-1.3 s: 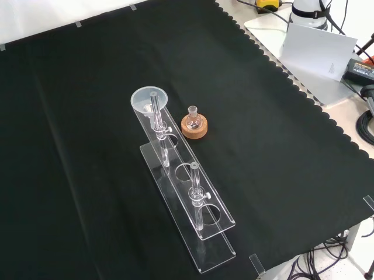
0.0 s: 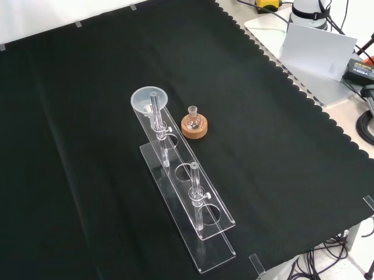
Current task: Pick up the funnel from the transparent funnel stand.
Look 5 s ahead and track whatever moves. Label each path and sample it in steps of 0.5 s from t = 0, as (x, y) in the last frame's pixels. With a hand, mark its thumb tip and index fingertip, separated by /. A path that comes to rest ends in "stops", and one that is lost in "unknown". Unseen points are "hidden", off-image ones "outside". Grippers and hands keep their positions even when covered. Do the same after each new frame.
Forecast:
white five-fingered robot hand: outside outside outside (178, 38)/(126, 33) (181, 60)/(123, 57) (183, 80)/(122, 82) (184, 93)/(126, 105) (183, 94)/(126, 107) (181, 98)/(124, 111) (180, 101)/(124, 116) (179, 104)/(123, 119)

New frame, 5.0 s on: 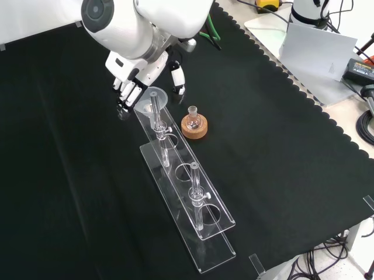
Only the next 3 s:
translucent plastic funnel: (150, 106) (150, 106) (149, 103) (149, 94) (150, 76) (158, 55) (167, 37)
white five-fingered robot hand: (179, 104)/(123, 119) (175, 103)/(125, 118) (172, 100)/(125, 114) (171, 93)/(124, 102) (171, 77)/(123, 83) (178, 57)/(131, 60) (186, 40)/(138, 41)

